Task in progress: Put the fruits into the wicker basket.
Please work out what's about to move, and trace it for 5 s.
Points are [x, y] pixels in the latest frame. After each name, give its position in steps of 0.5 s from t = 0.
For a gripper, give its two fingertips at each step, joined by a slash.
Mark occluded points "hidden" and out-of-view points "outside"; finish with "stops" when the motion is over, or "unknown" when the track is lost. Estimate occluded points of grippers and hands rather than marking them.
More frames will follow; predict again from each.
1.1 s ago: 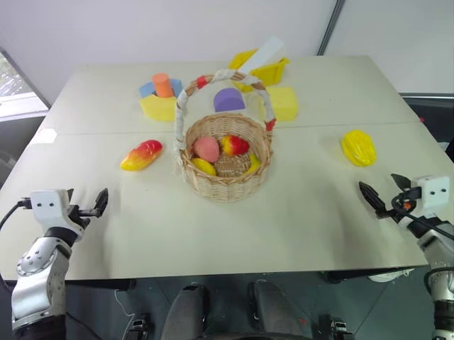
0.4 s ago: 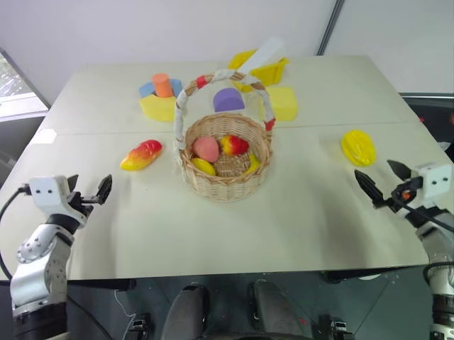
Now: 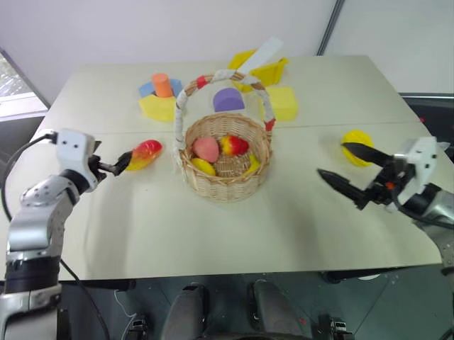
red-yellow mango: [141, 155] [142, 155] [145, 160] [164, 165] [231, 143] [232, 164] stops
yellow starfruit: [359, 148] [359, 148] [359, 148] [359, 148] [359, 148] [359, 148] [350, 146] [341, 144] [239, 133] [230, 149] [221, 145]
left gripper: [101, 141]/[133, 151] [130, 142]/[154, 154] [140, 151]/[159, 162] [160, 154]/[179, 171] [227, 130]/[245, 150] [240, 140]/[259, 172] [221, 140]/[240, 171] [203, 140]/[221, 169] [176, 152]/[192, 180] [179, 151]/[197, 179] [192, 147]/[209, 175]
right gripper: [316, 169]/[340, 144] [256, 187]/[272, 149] [255, 183]/[272, 146] [270, 174]/[288, 139] [288, 168]/[308, 142] [343, 154]/[367, 149] [336, 155]/[359, 143] [329, 157]/[351, 138] [231, 147]/[250, 125] [247, 161]/[267, 124] [246, 130]/[272, 120]

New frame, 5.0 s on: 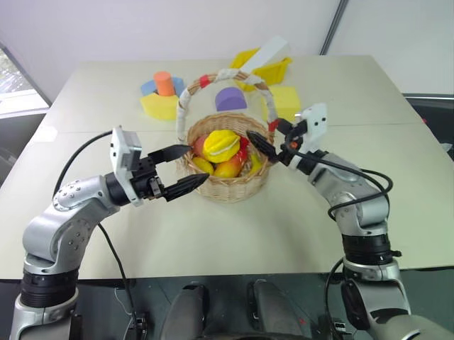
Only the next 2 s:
red-yellow mango: [230, 166] [231, 149] [365, 124] [365, 127] [366, 128]
yellow starfruit: [221, 145] [229, 125] [378, 106] [380, 112] [381, 114]
wicker basket: [226, 150] [240, 137] [374, 117] [377, 120] [379, 121]
left gripper: [192, 147]/[209, 175] [194, 147]/[211, 175] [208, 144]/[225, 171] [187, 146]/[207, 169] [170, 147]/[192, 166]
right gripper: [246, 130]/[272, 120] [280, 118]/[287, 115] [413, 115]/[423, 110] [389, 142]/[414, 131] [371, 160]/[407, 146]

